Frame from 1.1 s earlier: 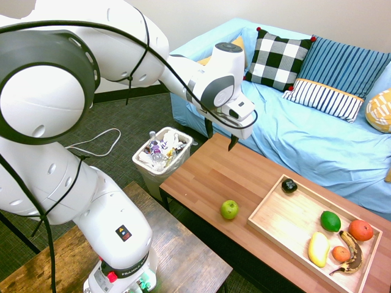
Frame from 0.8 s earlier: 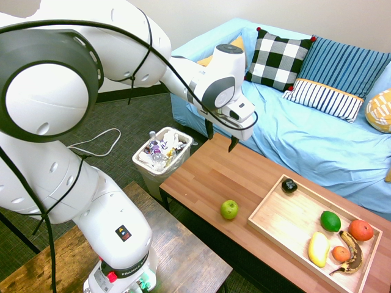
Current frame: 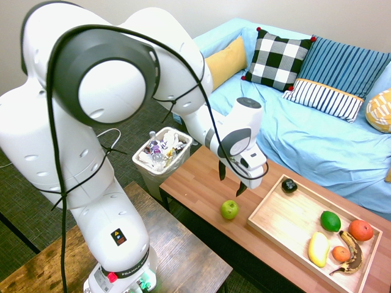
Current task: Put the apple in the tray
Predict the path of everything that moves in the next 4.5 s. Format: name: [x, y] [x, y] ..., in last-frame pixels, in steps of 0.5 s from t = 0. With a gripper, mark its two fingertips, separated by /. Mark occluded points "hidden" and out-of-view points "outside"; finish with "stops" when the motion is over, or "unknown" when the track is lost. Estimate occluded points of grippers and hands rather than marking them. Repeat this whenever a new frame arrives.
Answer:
green apple: [229, 210] [229, 210] [229, 210] [229, 210] [234, 208] [259, 196] [287, 204] [295, 217] [293, 222] [293, 223]
gripper: [239, 193]/[225, 178] [238, 209]/[225, 193] [240, 213]/[228, 197] [236, 217]/[224, 202] [237, 214]/[228, 202] [264, 202]/[254, 188] [291, 210]/[281, 195] [299, 225]/[290, 210] [297, 230]/[289, 215] [296, 228]/[286, 211]

